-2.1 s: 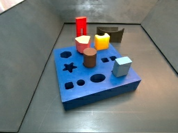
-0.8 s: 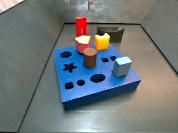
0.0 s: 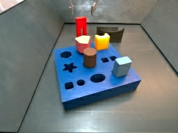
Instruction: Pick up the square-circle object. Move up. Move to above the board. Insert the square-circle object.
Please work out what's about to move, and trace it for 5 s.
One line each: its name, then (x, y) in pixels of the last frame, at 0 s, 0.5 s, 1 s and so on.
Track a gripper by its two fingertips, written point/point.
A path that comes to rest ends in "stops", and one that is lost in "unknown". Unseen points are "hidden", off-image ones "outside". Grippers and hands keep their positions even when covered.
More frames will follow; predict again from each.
red two-legged square-circle peg: (81, 27) (81, 27) (81, 27) (81, 27) (81, 27) (81, 26) (81, 24) (79, 15) (75, 8) (72, 0) hidden
gripper: (91, 15)/(75, 15) (91, 18)/(75, 19) (90, 21)/(74, 21) (89, 26)/(74, 26) (85, 26)/(78, 26) (85, 25)/(78, 26) (85, 24)/(78, 24) (84, 14)/(76, 15) (80, 3)/(71, 4) outside outside

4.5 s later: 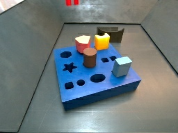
red two-legged square-circle peg: (72, 0) hidden hidden hidden hidden (85, 0) (82, 19) (76, 33) (76, 40) (79, 49) (77, 56)
gripper: outside outside outside outside outside outside (93, 19)/(73, 22) (86, 32)/(68, 37) (86, 40)/(68, 43) (89, 48)/(73, 51) (86, 55)/(70, 58)

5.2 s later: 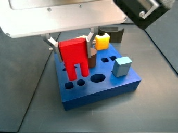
red two-legged square-circle peg: (75, 58) (72, 60) (69, 63) (67, 65) (67, 67) (71, 68) (71, 68) (71, 68) (71, 68) (72, 71) (74, 74)
gripper: (85, 56)/(69, 59) (80, 59)/(65, 62) (79, 61)/(63, 63) (77, 64)/(61, 66) (76, 65)/(60, 68) (80, 66)/(65, 69) (79, 67)/(64, 69) (80, 66)/(65, 69) (80, 66)/(65, 69) (81, 69)/(66, 71) (83, 72)/(68, 74)

